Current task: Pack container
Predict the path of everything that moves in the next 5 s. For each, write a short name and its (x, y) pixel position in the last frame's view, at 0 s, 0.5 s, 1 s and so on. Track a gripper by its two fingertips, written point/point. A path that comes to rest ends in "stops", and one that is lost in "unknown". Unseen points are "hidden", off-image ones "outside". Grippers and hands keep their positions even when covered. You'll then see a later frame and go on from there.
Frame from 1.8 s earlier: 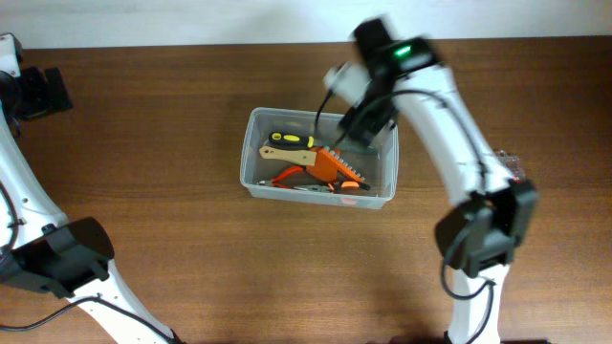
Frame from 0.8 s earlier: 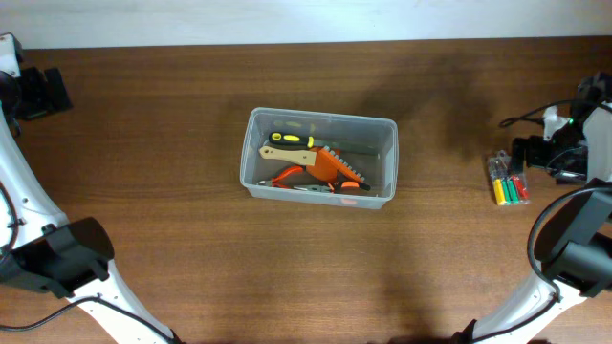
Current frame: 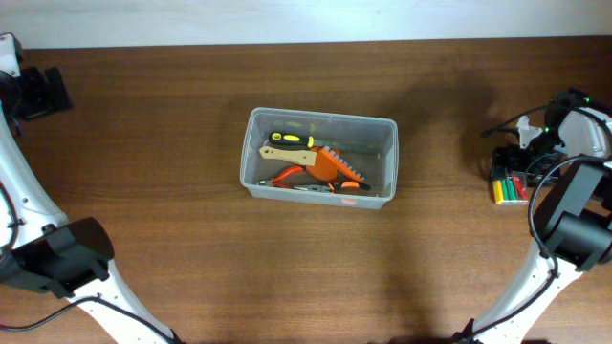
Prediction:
clear pack of colored screwdrivers: (509, 179) (506, 177) (499, 164) (416, 135) (322, 141) (294, 161) stops
robot's right gripper: (490, 179)/(528, 184) (489, 178)/(513, 183) (481, 183)/(504, 191) (403, 102)/(429, 94) (281, 150)/(291, 128) (284, 172)/(299, 139) (287, 121)/(317, 77) (314, 105)/(357, 55) (440, 164)/(521, 95) (549, 192)/outside (490, 248)/(577, 216)

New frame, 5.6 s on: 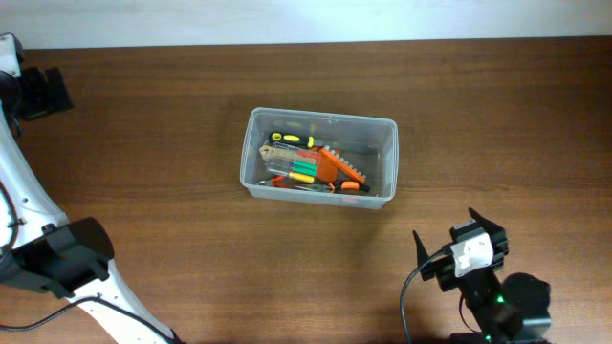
robot's left gripper: (15, 113)/(70, 98) (15, 113)/(70, 98) (15, 113)/(70, 98) (15, 113)/(70, 98) (31, 99)/(89, 87) (89, 96)/(166, 105) (130, 197)/(192, 200) (153, 218)/(207, 220) (164, 221)/(214, 222) stops

